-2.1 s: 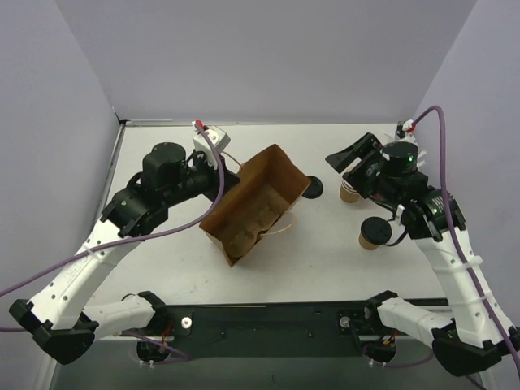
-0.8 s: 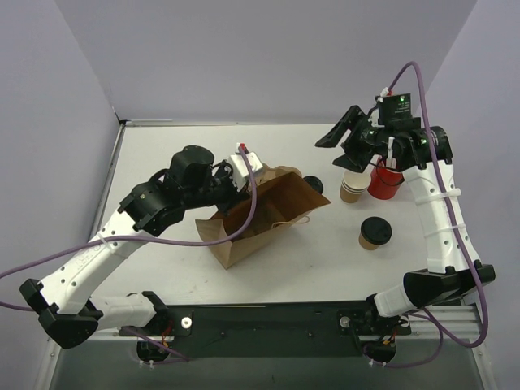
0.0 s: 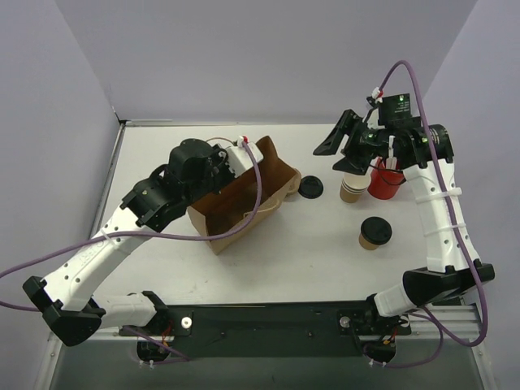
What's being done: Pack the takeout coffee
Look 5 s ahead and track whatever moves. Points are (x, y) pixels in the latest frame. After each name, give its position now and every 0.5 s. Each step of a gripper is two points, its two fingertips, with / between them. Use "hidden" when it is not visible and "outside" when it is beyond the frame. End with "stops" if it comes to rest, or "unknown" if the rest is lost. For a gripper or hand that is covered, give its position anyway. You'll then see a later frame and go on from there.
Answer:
brown paper bag: (242, 197) (223, 189) (227, 187) (218, 188) (213, 193) (220, 195) (232, 200) (236, 200) (240, 200) (234, 204) (230, 208)
left gripper: (232, 179)/(234, 181) (223, 173)/(226, 176) (227, 176)/(229, 179) (216, 176)/(219, 178) (216, 180)/(218, 182) (224, 181)/(226, 184) (232, 183)/(234, 185) (234, 178)/(237, 180) (232, 166)/(235, 167) (215, 173)/(218, 174) (205, 180)/(208, 180)
right gripper: (314, 154)/(333, 168) (303, 156)/(323, 169) (282, 156)/(302, 167) (271, 160)/(291, 169) (264, 167)/(284, 175) (262, 177)/(282, 184) (265, 180)/(284, 185) (268, 169)/(288, 174) (285, 155)/(307, 165) (292, 159)/(315, 169) (281, 167)/(304, 175)

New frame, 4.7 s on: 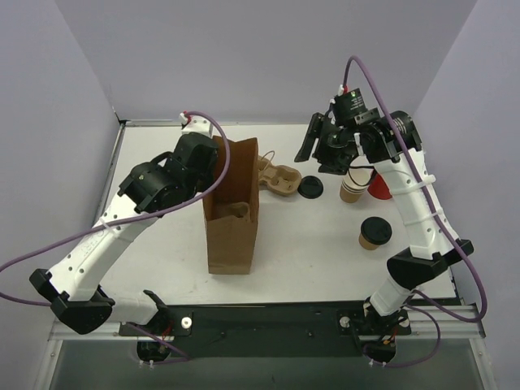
left gripper: (206, 176)/(210, 176) (203, 183)/(206, 183) (201, 187)/(204, 187) (200, 188)/(203, 188) (200, 188)/(203, 188) (201, 188)/(204, 188) (202, 186)/(205, 186) (204, 182)/(208, 182) (208, 183)/(211, 183) (209, 187)/(213, 187) (207, 189)/(211, 189)
right gripper: (296, 161)/(319, 171) (269, 172)/(290, 179) (253, 176)/(273, 182) (247, 177)/(266, 183) (245, 182)/(261, 185) (245, 187)/(258, 189) (250, 191)/(259, 191) (253, 187)/(260, 187) (252, 186)/(260, 186) (251, 191)/(264, 192) (250, 191)/(271, 194)

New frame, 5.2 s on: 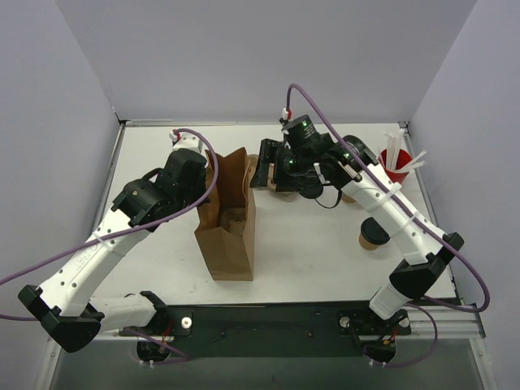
brown paper bag: (227, 215) (227, 215) (230, 214) (232, 214) (237, 214) stops
left gripper: (206, 188)/(210, 188) (206, 188)/(210, 188) (208, 187)/(211, 187) (210, 186)/(214, 186) (214, 186)/(218, 186) stops
right gripper: (251, 186)/(276, 191) (268, 184)/(294, 192) (287, 181)/(313, 192) (303, 187)/(328, 196) (323, 198)/(346, 207) (345, 207)/(371, 221) (360, 212)/(393, 236) (358, 214)/(391, 237) (360, 213)/(393, 236) (362, 214)/(394, 238) (362, 218)/(391, 238)

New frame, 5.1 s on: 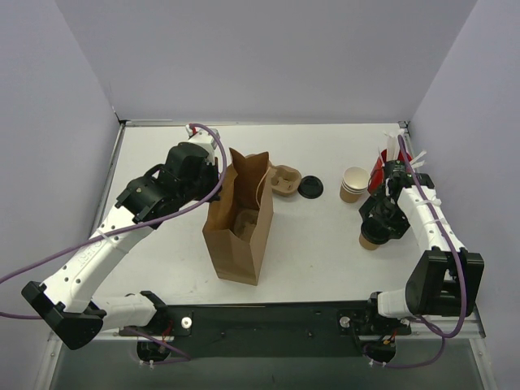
brown coffee cup with black lid: (375, 233) (374, 234) (364, 232) (348, 230) (343, 229) (338, 229) stops
right gripper: (362, 219)/(390, 238) (362, 221)/(387, 239) (352, 221)/(379, 236) (336, 219)/(364, 229) (330, 214)/(360, 223) (324, 210)/(357, 217) (327, 210)/(358, 238) (334, 207)/(356, 239) (331, 207)/(354, 238) stops

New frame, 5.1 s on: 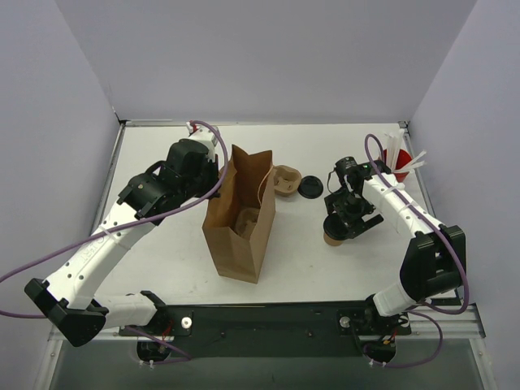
brown paper bag: (240, 214) (240, 214) (240, 213) (240, 203) (254, 208) (264, 212) (266, 211) (278, 212) (293, 211) (295, 209) (297, 208)
brown coffee cup with black lid: (338, 229) (338, 229) (336, 215) (332, 176) (331, 150) (324, 132) (300, 162) (293, 184) (293, 198) (292, 206) hidden
left gripper: (219, 184)/(222, 184) (219, 184)/(222, 184) (219, 181)/(222, 181) (223, 172)/(226, 173) (240, 174)/(243, 175) (254, 176)/(257, 177) (258, 176)/(262, 177) (263, 184)/(267, 184) (269, 193)/(273, 193) stops
right gripper: (327, 210)/(351, 237) (328, 214)/(348, 237) (325, 201)/(348, 222) (324, 166)/(341, 187) (329, 140)/(341, 165) (327, 121)/(336, 149) (302, 150)/(317, 175) (289, 174)/(310, 192) (281, 191)/(308, 201) (279, 201)/(306, 208) (279, 210)/(306, 216)

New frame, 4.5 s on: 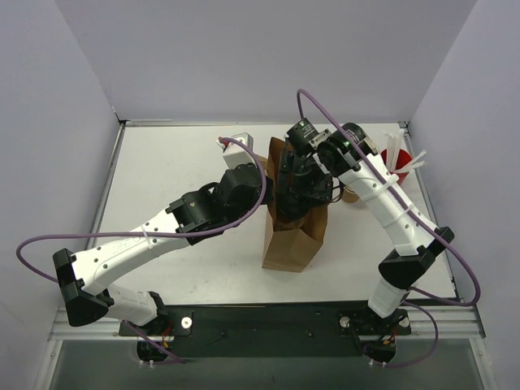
right gripper: (279, 202)/(305, 209) (279, 210)/(306, 216) (279, 215)/(306, 220) (279, 217)/(306, 222) (279, 218)/(306, 223) (279, 221)/(306, 225) (279, 223)/(305, 227) (279, 225)/(305, 229) (279, 227)/(305, 231) stops

